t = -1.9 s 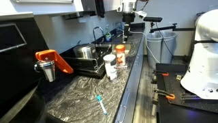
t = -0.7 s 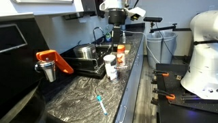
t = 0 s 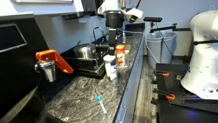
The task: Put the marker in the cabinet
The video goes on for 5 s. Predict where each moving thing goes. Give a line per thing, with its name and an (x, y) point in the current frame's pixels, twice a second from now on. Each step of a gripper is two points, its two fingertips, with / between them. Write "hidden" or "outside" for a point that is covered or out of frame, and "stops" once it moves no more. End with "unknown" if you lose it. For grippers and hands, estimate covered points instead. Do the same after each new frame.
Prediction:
gripper: (113, 51)/(111, 55) (112, 65)/(104, 72) (111, 75)/(100, 85) (113, 79)/(102, 89) (113, 89)/(98, 100) (111, 100)/(95, 111) (111, 99)/(95, 108) (108, 101)/(93, 110) (108, 103)/(94, 111) (104, 107)/(97, 111) (101, 109)/(99, 110)

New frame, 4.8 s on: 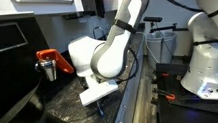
white marker with blue cap: (99, 107) (97, 102) (99, 89) (102, 75) (98, 58) (89, 44) (79, 33) (75, 28) (74, 21) (73, 16) hidden
gripper: (101, 109)/(99, 110) (99, 105)/(97, 106) (100, 92)/(98, 93) (104, 77)/(102, 79) (101, 60)/(99, 61) (92, 47)/(90, 48) (83, 38)/(81, 39) (78, 32)/(76, 33) (78, 32)/(76, 33) (72, 12)/(70, 13) outside

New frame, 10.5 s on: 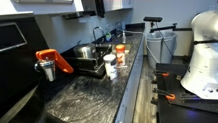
gripper: outside outside outside outside outside outside/(50, 0) (81, 27)/(71, 34) (87, 36)/(82, 46) (94, 40)/(92, 51) (95, 41)/(94, 51) (99, 47)/(100, 58)

